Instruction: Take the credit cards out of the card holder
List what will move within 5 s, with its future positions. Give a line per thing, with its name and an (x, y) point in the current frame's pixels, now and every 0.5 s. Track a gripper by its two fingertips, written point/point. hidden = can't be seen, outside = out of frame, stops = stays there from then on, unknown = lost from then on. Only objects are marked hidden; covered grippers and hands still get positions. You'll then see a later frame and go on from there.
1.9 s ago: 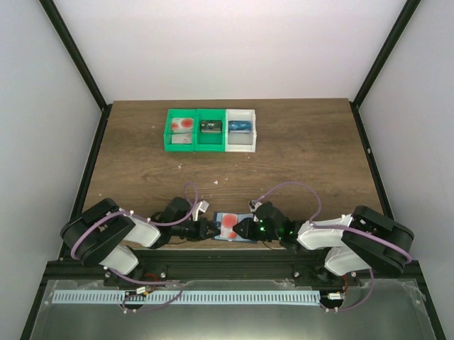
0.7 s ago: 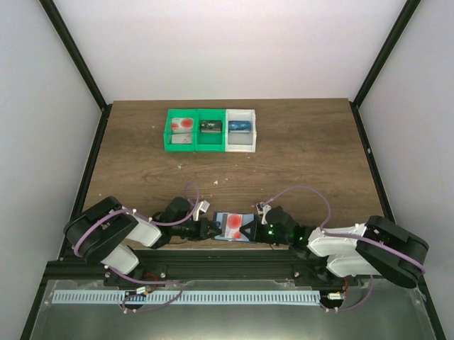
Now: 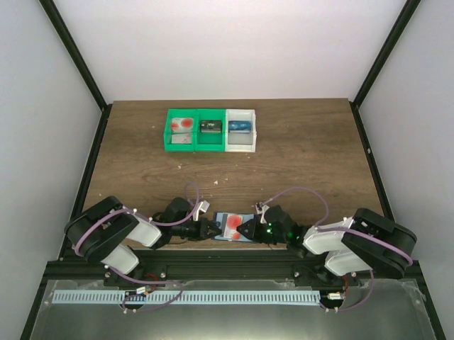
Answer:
white card with red circles: (233, 227) (234, 226) (246, 216) (240, 213) (233, 212) (231, 218) (229, 228) (228, 235) (228, 237) (228, 235) (228, 219)
robot's left gripper: (222, 233)/(222, 232) (222, 232)/(223, 232) (221, 232)/(226, 230) (224, 222)/(229, 220) (227, 220)/(229, 218) (228, 222)/(228, 222) (224, 234)/(224, 234) (222, 241)/(222, 241) (221, 242)/(221, 242) (221, 239)/(221, 240) (217, 223)/(217, 223)
robot's right gripper: (243, 219)/(245, 222) (245, 219)/(245, 219) (257, 211)/(257, 211) (256, 205)/(256, 205) (245, 205)/(245, 205) (243, 208)/(245, 210) (249, 200)/(255, 202) (236, 214)/(243, 214) (232, 215)/(239, 215) (235, 216)/(235, 216) (242, 202)/(242, 202)

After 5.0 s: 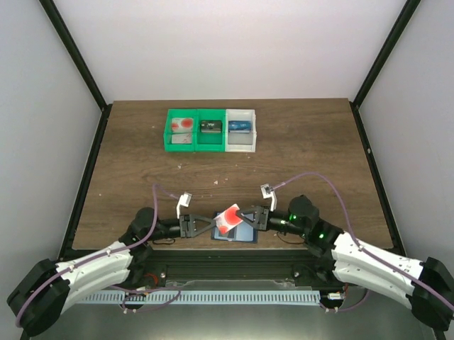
white card with red circles: (228, 219) (238, 203) (242, 196) (242, 194) (234, 187) (208, 153) (183, 135) (182, 127) (181, 125) (181, 122) (182, 121)
robot's left gripper: (217, 224)/(217, 223) (218, 213)/(219, 211) (229, 201)/(229, 199) (232, 199)/(232, 199) (224, 192)/(224, 192) (198, 155)/(198, 155) (175, 136)/(175, 136) (173, 120)/(173, 120) (174, 124)/(174, 124) (174, 121)/(174, 121) (175, 118)/(175, 118)
robot's right gripper: (242, 203)/(242, 203) (256, 193)/(256, 193) (261, 187)/(261, 187) (262, 187)/(262, 187) (267, 184)/(262, 197) (265, 193)/(266, 203) (265, 193)/(270, 200) (269, 190)/(276, 198) stops

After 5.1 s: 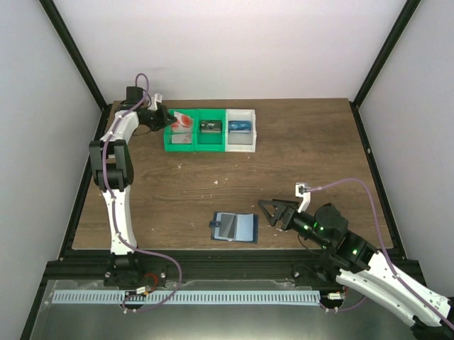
robot's left gripper: (175, 119)/(175, 119) (176, 118)/(176, 118) (175, 117)/(176, 116) (176, 115)/(179, 112) (172, 110)/(177, 106) (171, 118)/(175, 115) (186, 130)/(193, 125) (202, 172)/(209, 171) (217, 212)/(223, 211) (217, 224)/(222, 223) (215, 227)/(220, 225)
robot's right gripper: (269, 188)/(277, 197) (269, 187)/(278, 197) (272, 185)/(281, 194) (272, 185)/(281, 194) (275, 183)/(282, 193) (276, 185)/(282, 195) (266, 193)/(275, 201) (257, 208)/(261, 212) (246, 216)/(251, 219) (236, 215)/(241, 218) (237, 219)/(242, 222)

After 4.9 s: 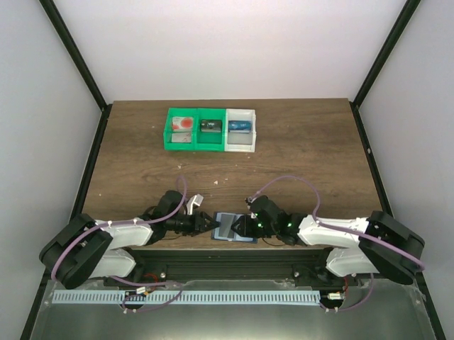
black VIP card: (226, 226) (226, 226) (226, 226) (227, 226) (228, 225) (229, 225) (229, 225) (231, 225) (235, 225) (242, 226) (243, 227)
robot's left gripper: (215, 227)/(220, 225) (216, 225)/(221, 223) (215, 223)/(220, 221) (216, 224)/(221, 222) (219, 227)/(225, 225) (223, 230)/(228, 228) (226, 230)/(230, 228) (229, 229)/(233, 228) (235, 230)/(239, 229) (241, 233)/(245, 232) (238, 231)/(244, 230)
robot's right gripper: (237, 218)/(242, 221) (235, 217)/(240, 220) (237, 219)/(241, 221) (239, 220)/(241, 221) (241, 221)/(241, 221) (241, 221)/(241, 221) (241, 221)/(242, 221) (240, 217)/(242, 218) (250, 214)/(252, 215) (258, 209)/(259, 210) (257, 213)/(259, 214)

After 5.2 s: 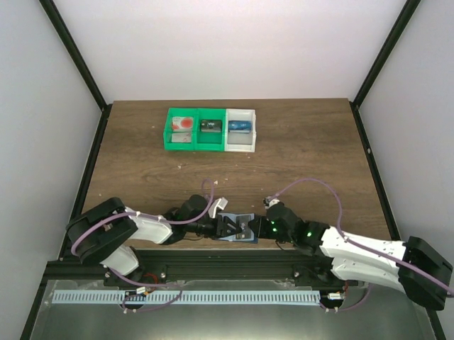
black VIP card: (243, 227) (244, 227) (244, 227) (244, 227) (244, 227) (242, 227) (237, 226) (227, 222) (222, 224) (221, 234) (222, 238)
robot's left gripper: (237, 232)/(243, 231) (234, 234)/(240, 233) (234, 234)/(240, 233) (235, 235)/(239, 234) (237, 234)/(240, 233) (239, 234)/(239, 234) (235, 235)/(235, 235) (225, 229)/(225, 229) (220, 228)/(220, 228) (217, 243)/(217, 243) (216, 248)/(216, 248)
robot's right gripper: (255, 215)/(257, 216) (252, 218)/(255, 219) (255, 219)/(257, 220) (254, 220)/(256, 221) (253, 221)/(255, 222) (253, 221)/(255, 222) (253, 221)/(255, 222) (253, 221)/(255, 222) (249, 222)/(252, 223) (241, 221)/(248, 221) (228, 219)/(238, 219)

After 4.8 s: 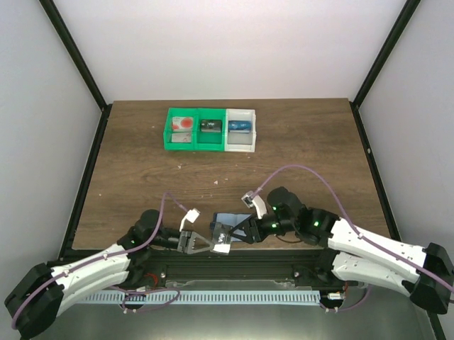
black VIP card: (221, 239) (224, 237) (226, 235) (222, 212) (219, 193) (220, 190) (220, 189) (210, 169) (205, 147) (204, 134) (208, 123)
robot's left gripper: (216, 247)/(216, 247) (216, 248)/(216, 248) (216, 232)/(217, 232) (210, 213)/(208, 210) (210, 206)/(208, 201) (212, 201)/(211, 199) (213, 200)/(213, 200) (203, 190)/(203, 190) (199, 153)/(199, 153) (198, 137)/(198, 137) (203, 123)/(203, 123)
robot's right gripper: (231, 220)/(242, 220) (227, 218)/(229, 218) (234, 214)/(234, 214) (239, 189)/(239, 189) (240, 179)/(240, 179) (240, 178)/(240, 178) (245, 180)/(243, 186) (267, 185)/(264, 198) (258, 197)/(262, 206) (259, 194)/(265, 202) (257, 195)/(265, 203)

